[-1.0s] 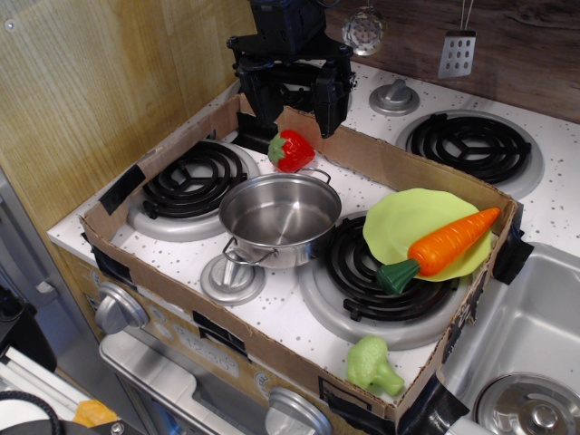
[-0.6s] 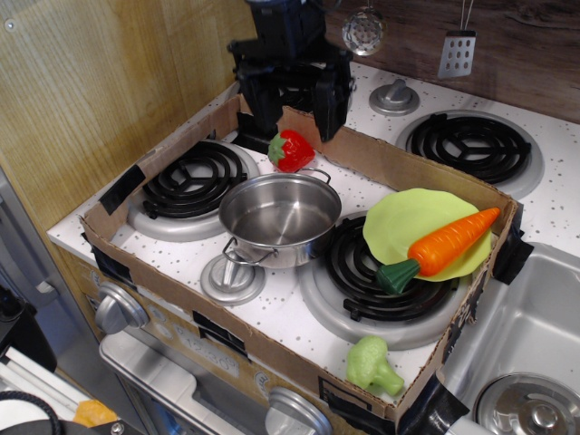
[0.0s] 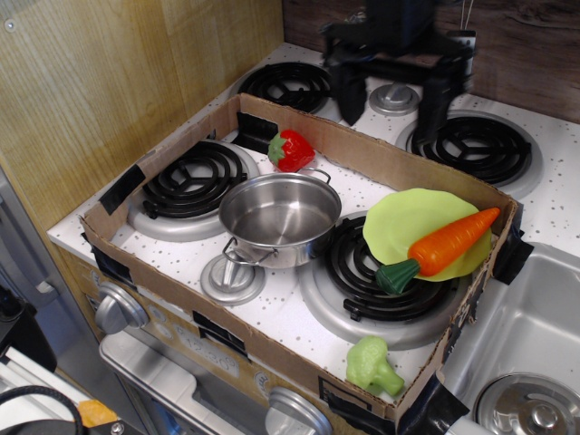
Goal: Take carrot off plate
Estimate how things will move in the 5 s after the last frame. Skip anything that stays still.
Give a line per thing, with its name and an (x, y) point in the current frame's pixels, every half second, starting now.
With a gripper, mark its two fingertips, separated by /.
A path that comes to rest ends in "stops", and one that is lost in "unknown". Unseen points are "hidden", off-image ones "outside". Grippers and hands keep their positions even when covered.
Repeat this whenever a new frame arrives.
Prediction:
orange toy carrot: (440, 249) (440, 249) (440, 249) (439, 249) (437, 248) (446, 234) (463, 179) (320, 130) (227, 119) (196, 140) (179, 160)
black robot gripper: (351, 124)/(426, 141) (393, 173)/(471, 198) (406, 211)/(484, 243) (400, 242)/(471, 275) (401, 250)/(459, 276) (420, 236)/(473, 252) (434, 187)/(494, 193) (301, 132)/(346, 146) (213, 121)/(248, 138) (180, 141)/(216, 157) (162, 160)/(198, 175)

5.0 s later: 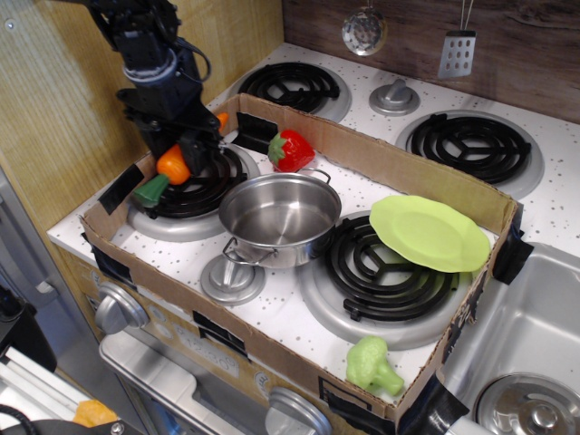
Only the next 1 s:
orange toy carrot: (179, 160) (189, 165) (195, 168)
black robot gripper: (162, 160)/(198, 175) (160, 139)/(203, 159) (160, 105)/(212, 130)

